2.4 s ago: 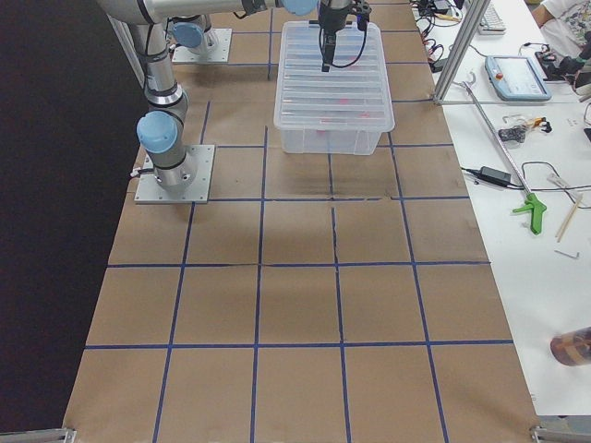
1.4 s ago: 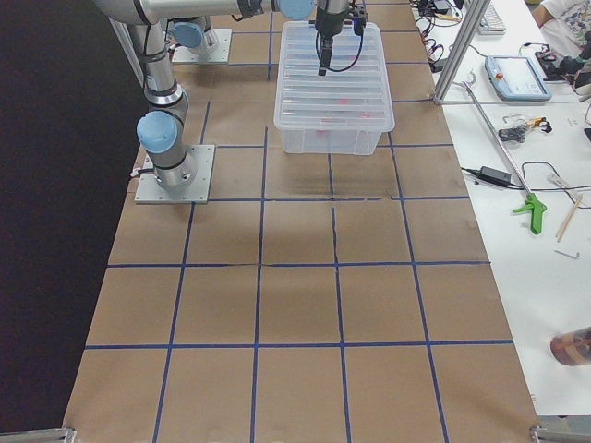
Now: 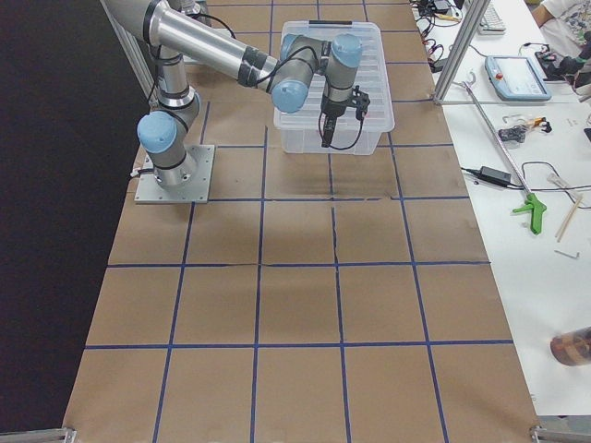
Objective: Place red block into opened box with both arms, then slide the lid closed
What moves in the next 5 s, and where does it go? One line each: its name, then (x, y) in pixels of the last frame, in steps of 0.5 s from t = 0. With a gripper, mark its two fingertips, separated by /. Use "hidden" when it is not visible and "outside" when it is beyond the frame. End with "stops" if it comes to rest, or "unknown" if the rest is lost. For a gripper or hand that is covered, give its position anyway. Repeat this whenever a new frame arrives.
clear plastic box lid: (333, 74) (333, 74) (333, 77) (333, 85) (333, 94) (333, 102) (332, 110) stops
robot's left gripper: outside outside outside outside outside outside outside outside/(312, 1) (329, 11)/(311, 14) (334, 25)/(316, 26) (334, 38)/(317, 38)
robot's right gripper: (328, 126)/(325, 146) (325, 127)/(324, 147) (327, 131)/(329, 151) (328, 143)/(328, 163) (328, 152)/(327, 173) (327, 160)/(327, 183) (325, 170)/(326, 193) (325, 168)/(325, 191) (331, 126)/(329, 147) (330, 72)/(328, 91) (325, 56)/(325, 74)

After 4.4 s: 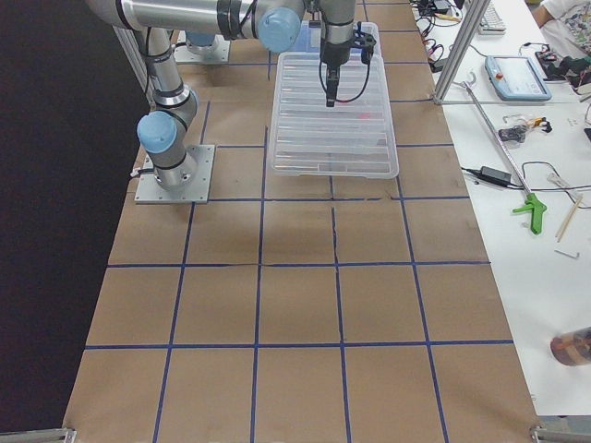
robot's left gripper: (333, 22)/(315, 23) (334, 37)/(317, 37) (333, 38)/(319, 38) (333, 23)/(326, 24) (331, 6)/(323, 6) (335, 25)/(327, 26) (334, 50)/(326, 50) (330, 65)/(322, 66) (333, 64)/(319, 65) (337, 46)/(317, 48) (334, 20)/(314, 23)
robot's right gripper: (331, 79)/(329, 99) (326, 57)/(325, 76) (324, 51)/(324, 70) (324, 51)/(324, 69) (324, 51)/(324, 69) (324, 51)/(324, 70) (324, 51)/(324, 70) (324, 51)/(324, 70) (324, 52)/(324, 70) (324, 52)/(324, 70) (327, 59)/(328, 78)

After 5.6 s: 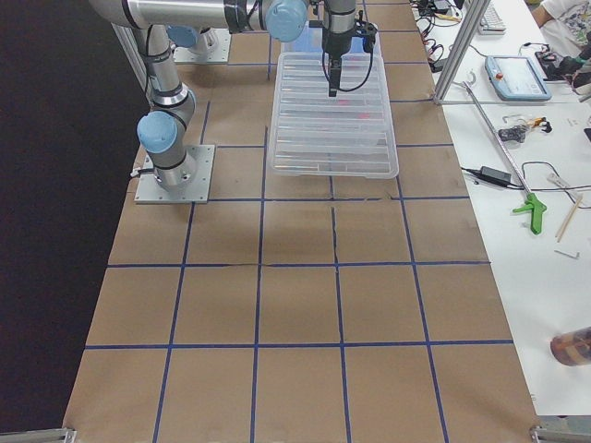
clear plastic box lid: (332, 113) (332, 113) (332, 113) (332, 113) (332, 113) (332, 109) (332, 102) (331, 95) (331, 88) (332, 83) (332, 79)
robot's left gripper: outside/(319, 7) outside stops
robot's right gripper: (336, 104)/(335, 125) (337, 157)/(337, 181) (334, 184)/(333, 209) (329, 190)/(327, 214) (325, 183)/(323, 208) (326, 175)/(325, 199) (323, 165)/(323, 189) (323, 156)/(323, 179) (324, 148)/(326, 171) (325, 141)/(327, 163) (326, 136)/(328, 158)

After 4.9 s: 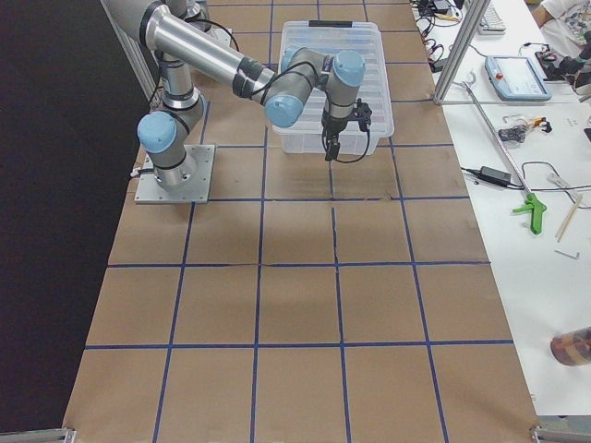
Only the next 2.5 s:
robot's right gripper: (326, 137)/(328, 159) (325, 131)/(328, 153) (328, 126)/(331, 148) (335, 102)/(338, 124) (333, 59)/(335, 79) (330, 50)/(330, 68)

